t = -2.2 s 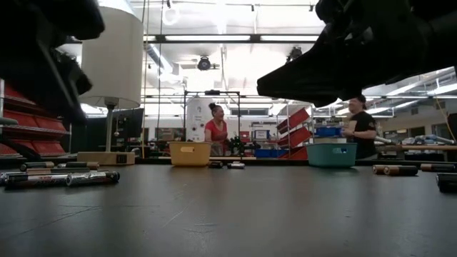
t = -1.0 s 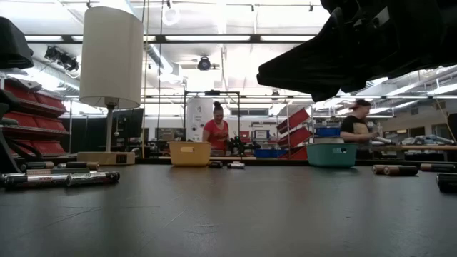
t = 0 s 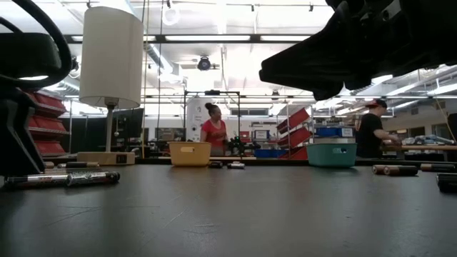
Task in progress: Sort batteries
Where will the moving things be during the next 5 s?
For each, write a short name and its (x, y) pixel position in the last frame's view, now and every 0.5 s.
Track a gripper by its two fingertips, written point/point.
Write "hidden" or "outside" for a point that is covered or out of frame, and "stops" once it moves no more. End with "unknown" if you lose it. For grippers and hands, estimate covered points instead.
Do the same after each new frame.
silver and black battery: (93, 178) (93, 178) (109, 181) (139, 182) (159, 183) (179, 185) (190, 186) (190, 186) (189, 186) (185, 185) (179, 184)
silver and black battery: (71, 177) (71, 177) (91, 178) (101, 178) stops
copper and black battery: (69, 172) (69, 172) (84, 173) stops
slim dark battery: hidden hidden (32, 174) (23, 174) (26, 174) (28, 174) stops
left gripper: (37, 177)/(46, 172) (37, 177)/(46, 172) (40, 178)/(49, 173) (20, 178)/(29, 174) (56, 146)/(63, 142) (92, 114)/(98, 109) (107, 103)/(113, 99) (88, 125)/(99, 121) (69, 147)/(86, 144) (60, 161)/(73, 158) (53, 173)/(61, 169)
right gripper: (260, 78)/(262, 64) (260, 74)/(261, 59) (260, 74)/(261, 57) (231, 56)/(234, 38) (221, 56)/(223, 37) (210, 56)/(211, 36) (205, 58)/(205, 37) (206, 62)/(205, 42) (208, 67)/(206, 48) stops

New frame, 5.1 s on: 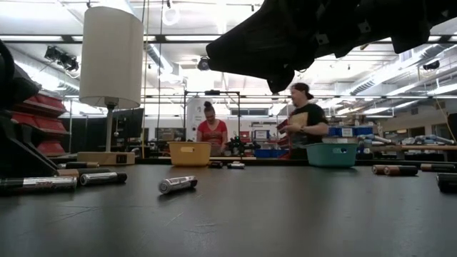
silver and black battery: (178, 184) (177, 184) (178, 184) (177, 184) (177, 184) (177, 184) (177, 184) (177, 184) (175, 184) (180, 157) (186, 122)
slim dark battery: (30, 173) (44, 153) (129, 126) (179, 115) (193, 119) hidden hidden hidden hidden hidden hidden
left gripper: (51, 176)/(59, 171) (55, 155)/(62, 150) (137, 129)/(141, 125) (184, 118)/(187, 115) (198, 119)/(202, 116) (193, 101)/(199, 95) (178, 65)/(184, 56) (169, 56)/(174, 46) (164, 58)/(167, 48) (151, 71)/(155, 62) (135, 86)/(141, 79)
right gripper: (208, 67)/(206, 47) (211, 73)/(208, 54) (215, 99)/(215, 88) (231, 99)/(231, 89) (246, 97)/(247, 87) (253, 105)/(248, 98) (234, 128)/(211, 128) (186, 169)/(164, 164) (172, 187)/(164, 181) (178, 159)/(172, 154) (184, 123)/(181, 120)

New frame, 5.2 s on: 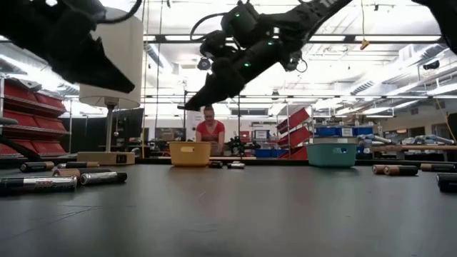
left gripper: (129, 93)/(135, 86) (127, 100)/(132, 95) (128, 99)/(132, 94) (127, 101)/(133, 94) (137, 85)/(143, 73) (141, 72)/(145, 60) (145, 71)/(149, 61) (149, 70)/(152, 63) (143, 72)/(147, 66) (124, 78)/(128, 74) (78, 120)/(85, 116)
right gripper: (186, 109)/(184, 106) (184, 113)/(181, 110) (189, 126)/(184, 124) (182, 74)/(178, 67) (189, 49)/(180, 34) (204, 50)/(193, 36) (193, 63)/(185, 50) (182, 75)/(176, 65) (172, 80)/(167, 68) (163, 73)/(159, 54) (166, 76)/(161, 54)

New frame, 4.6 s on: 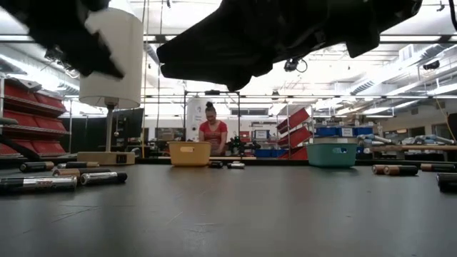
copper and black battery: (82, 166) (82, 166) (82, 166) (82, 166) (82, 166) (82, 166) (82, 166) (82, 166) (86, 166) (98, 158) (129, 129)
left gripper: (120, 79)/(124, 75) (61, 131)/(69, 127) (34, 137)/(46, 134) (43, 138)/(56, 134) (72, 136)/(83, 132) (86, 142)/(94, 138) (90, 152)/(94, 149) (83, 165)/(87, 163) (83, 169)/(87, 166) (96, 160)/(100, 158) (129, 133)/(132, 129)
right gripper: (161, 72)/(157, 51) (167, 78)/(162, 56) (169, 85)/(162, 67) (173, 95)/(165, 78) (174, 97)/(166, 82) (174, 96)/(165, 80) (173, 95)/(165, 79) (171, 91)/(164, 74) (171, 91)/(164, 75) (176, 100)/(169, 87) (188, 98)/(179, 87)

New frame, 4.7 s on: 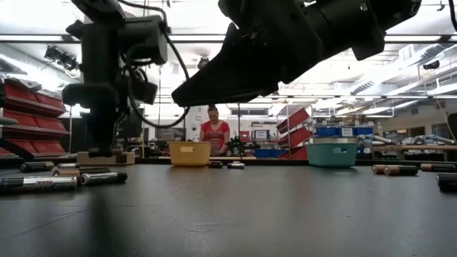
copper and black battery: (105, 152) (145, 114) (184, 68) (189, 52) (194, 40) (197, 45) (216, 71) (286, 104) (315, 128) (325, 133) hidden
left gripper: (102, 155)/(106, 152) (146, 119)/(150, 113) (187, 76)/(191, 70) (195, 56)/(199, 49) (201, 45)/(205, 37) (196, 49)/(201, 38) (184, 83)/(188, 76) (176, 81)/(181, 75) (179, 75)/(183, 69) (177, 75)/(182, 69) (144, 85)/(150, 80)
right gripper: (179, 106)/(172, 94) (194, 93)/(183, 83) (199, 66)/(195, 48) (202, 50)/(195, 33) (206, 38)/(196, 16) (199, 36)/(191, 21) (213, 63)/(207, 54) (285, 102)/(280, 99) (312, 125)/(307, 123) (324, 130)/(317, 129) (313, 122)/(305, 121)

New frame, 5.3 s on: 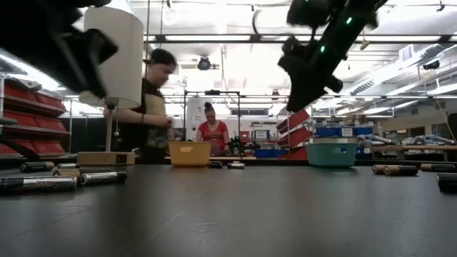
left gripper: (99, 99)/(106, 94) (71, 95)/(79, 90) (51, 100)/(62, 93) (65, 135)/(85, 127) (77, 156)/(93, 153) (83, 162)/(99, 160) (89, 169)/(104, 167) (94, 171)/(106, 170) (103, 139)/(109, 136) (134, 102)/(137, 95) (161, 86)/(163, 78)
right gripper: (295, 112)/(288, 109) (242, 95)/(234, 87) (194, 81)/(184, 68) (175, 84)/(157, 65) (175, 87)/(157, 68) (174, 84)/(155, 64) (173, 82)/(153, 60) (173, 80)/(153, 58) (180, 84)/(161, 67) (189, 91)/(177, 83) (193, 96)/(187, 91)

